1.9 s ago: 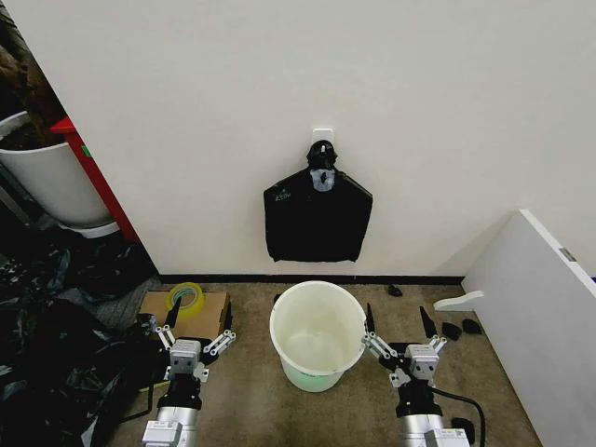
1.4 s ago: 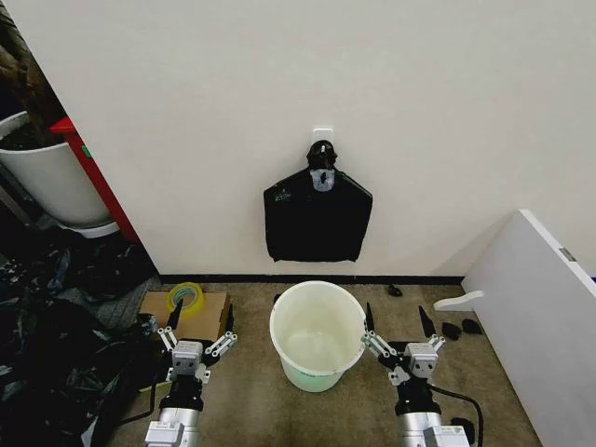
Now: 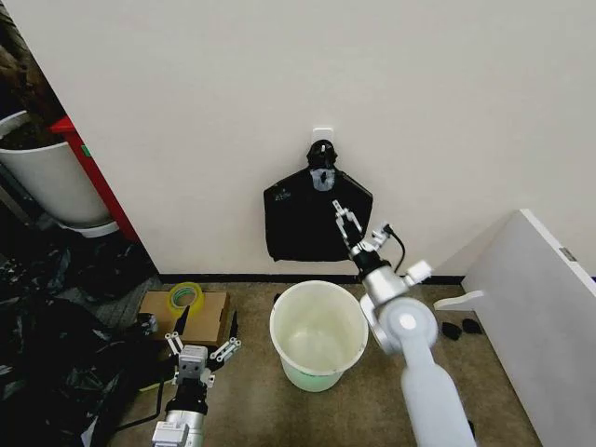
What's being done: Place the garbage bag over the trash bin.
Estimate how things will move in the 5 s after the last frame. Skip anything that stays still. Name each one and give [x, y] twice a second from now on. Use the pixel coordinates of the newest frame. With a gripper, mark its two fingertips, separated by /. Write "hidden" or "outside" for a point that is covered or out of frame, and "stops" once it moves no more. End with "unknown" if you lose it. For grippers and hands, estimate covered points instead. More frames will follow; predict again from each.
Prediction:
black garbage bag: [318, 212] [318, 212] [318, 212] [318, 212] [318, 212] [316, 226] [315, 240] [314, 256] [314, 248] [316, 235] [315, 231]
robot's left gripper: [190, 310]/[234, 314] [187, 309]/[232, 313] [186, 307]/[231, 310] [185, 308]/[231, 312] [191, 310]/[235, 314] [194, 310]/[238, 314] [196, 309]/[239, 313] [197, 309]/[240, 313] [206, 293]/[249, 300] [235, 230]/[275, 254] [261, 218]/[293, 246]
robot's right gripper: [338, 216]/[332, 198] [328, 197]/[322, 180] [327, 184]/[324, 177] [327, 180]/[327, 180] [320, 209]/[320, 208] [318, 261]/[318, 261] [295, 338]/[295, 339] [294, 368]/[294, 368] [307, 324]/[307, 324] [302, 306]/[302, 306] [306, 300]/[306, 300]

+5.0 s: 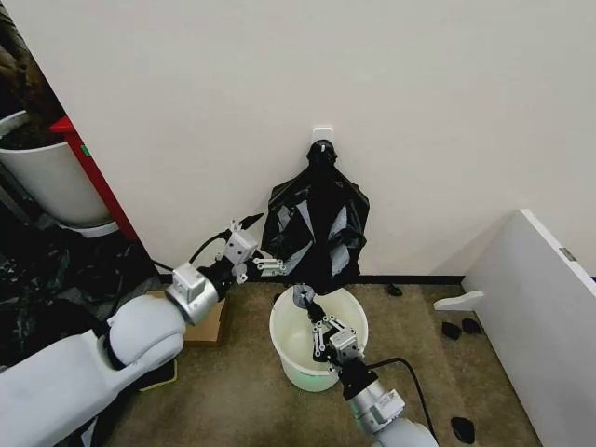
black garbage bag: [315, 231] [316, 231] [317, 231] [318, 231] [316, 233] [311, 237] [307, 241] [306, 242] [307, 240] [313, 243] [318, 266]
robot's left gripper: [261, 218]/[293, 246] [285, 234]/[312, 263] [303, 233]/[317, 246] [302, 237]/[302, 237] [292, 220]/[292, 220] [292, 223]/[292, 223] [290, 228]/[290, 228] [292, 231]/[292, 232] [288, 229]/[288, 229] [268, 216]/[268, 216] [278, 241]/[279, 241]
robot's right gripper: [306, 300]/[306, 300] [309, 299]/[309, 299] [312, 297]/[312, 297] [314, 294]/[314, 294] [326, 308]/[317, 313] [349, 283]/[319, 298] [328, 270]/[301, 288] [321, 265]/[313, 270] [317, 274]/[317, 274] [339, 252]/[339, 252] [340, 282]/[340, 282]

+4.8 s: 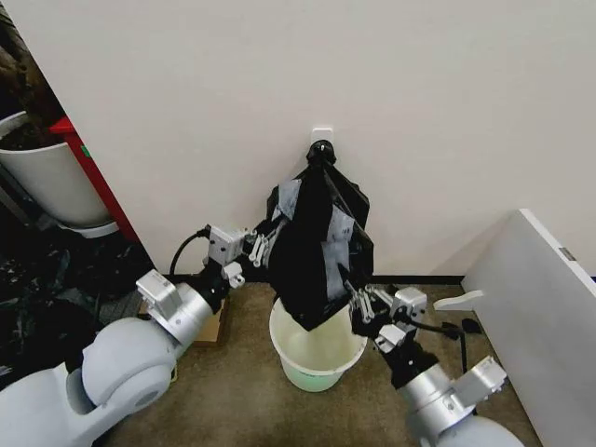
black garbage bag: [319, 248] [317, 292] [309, 310] [315, 313] [320, 316] [320, 324] [317, 335] [314, 346] stops
robot's left gripper: [278, 217]/[278, 217] [278, 267]/[279, 267] [275, 268]/[275, 268] [290, 277]/[291, 277] [288, 287]/[288, 287] [265, 321]/[265, 321] [244, 332]/[244, 332] [244, 344]/[244, 344] [239, 335]/[240, 335] [234, 328]/[241, 331] [227, 327]/[253, 337]
robot's right gripper: [342, 265]/[341, 265] [342, 298]/[342, 298] [344, 307]/[344, 307] [359, 311]/[358, 311] [367, 320]/[367, 320] [389, 349]/[389, 349] [385, 369]/[385, 369] [382, 380]/[382, 380] [381, 369]/[381, 369] [378, 376]/[375, 376] [391, 375]/[366, 380]

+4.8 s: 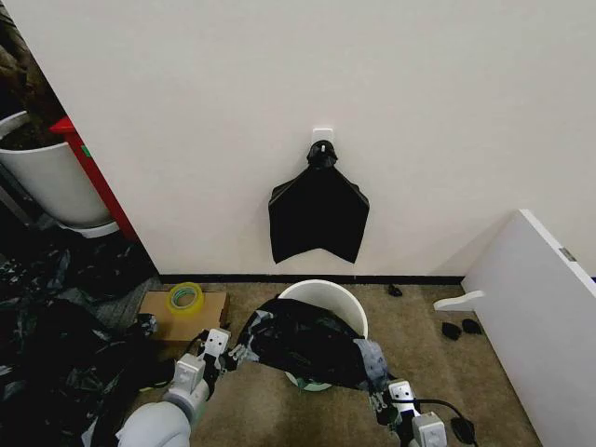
black garbage bag: [312, 345] [312, 345] [312, 346] [312, 346] [312, 346] [312, 346] [312, 346] [311, 342] [311, 337] [310, 332] [297, 328]
white trash bin: [319, 334] [319, 334] [319, 334] [319, 334] [319, 334] [319, 334] [319, 334] [323, 330] [328, 326] [332, 321] [321, 323]
robot's left gripper: [229, 327]/[247, 333] [225, 335]/[259, 348] [223, 310]/[261, 322] [195, 312]/[236, 318] [195, 324]/[236, 328] [200, 328]/[241, 332] [205, 328]/[245, 331] [202, 326]/[243, 328] [197, 313]/[237, 313] stops
robot's right gripper: [384, 377]/[369, 380] [407, 370]/[370, 376] [401, 326]/[362, 334] [370, 295]/[348, 318] [345, 274]/[328, 294] [335, 284]/[325, 297] [329, 292]/[328, 294] [335, 291]/[335, 292] [354, 294]/[353, 294] [365, 296]/[364, 296] [362, 309]/[361, 308]

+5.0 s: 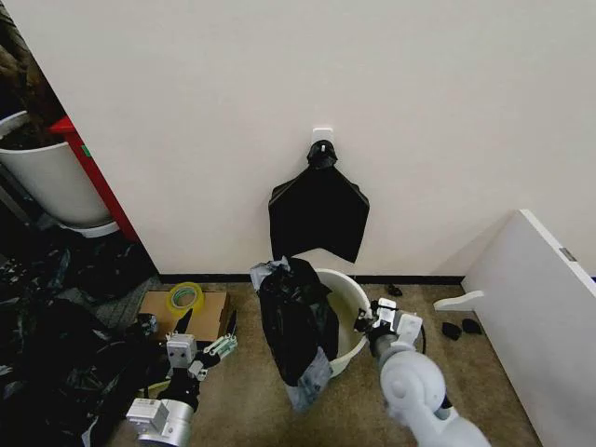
robot's left gripper: [193, 312]/[233, 313] [196, 315]/[236, 316] [196, 318]/[237, 319] [206, 320]/[246, 322] [205, 324]/[246, 327] [212, 327]/[252, 331] [217, 327]/[255, 335] [249, 306]/[283, 313] [262, 301]/[294, 308] [260, 312]/[290, 315] [266, 313]/[278, 313]
robot's right gripper: [362, 309]/[361, 308] [351, 315]/[350, 315] [355, 317]/[351, 316] [391, 300]/[365, 298] [316, 298]/[280, 311] [311, 296]/[294, 303] [309, 304]/[309, 304] [320, 302]/[320, 302] [324, 303]/[324, 303] stops

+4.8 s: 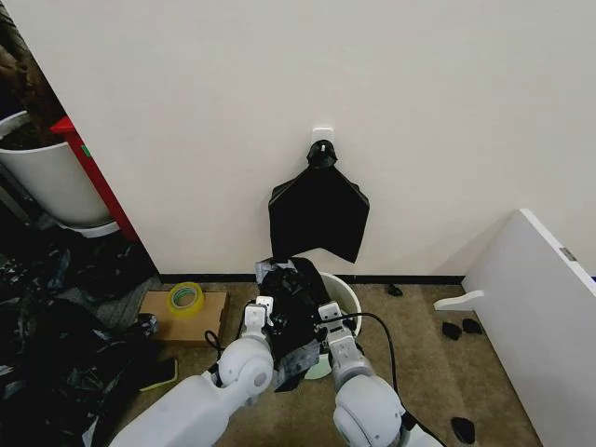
black garbage bag: [292, 320] [288, 318] [285, 316] [283, 315] [281, 314] [281, 315] [287, 323] [290, 324] [291, 326] [292, 328] [292, 333]
white trash bin: [313, 324] [307, 322] [301, 320] [293, 317] [286, 314] [281, 312] [289, 316] [294, 317] [294, 318] [296, 337] [299, 350]
robot's left gripper: [262, 312]/[282, 314] [268, 315]/[271, 315] [256, 304]/[256, 304] [232, 304]/[232, 304] [233, 305]/[233, 304] [235, 303]/[236, 303] [241, 306]/[241, 306] [244, 305]/[244, 305] [245, 307]/[245, 306] [244, 309]/[245, 309] [252, 310]/[252, 310]
robot's right gripper: [325, 303]/[324, 303] [325, 302]/[325, 302] [332, 299]/[332, 299] [349, 306]/[349, 306] [344, 309]/[338, 312] [344, 296]/[316, 315] [314, 296]/[289, 326] [292, 300]/[283, 313] [294, 306]/[293, 306] [306, 264]/[306, 264] [322, 270]/[322, 270]

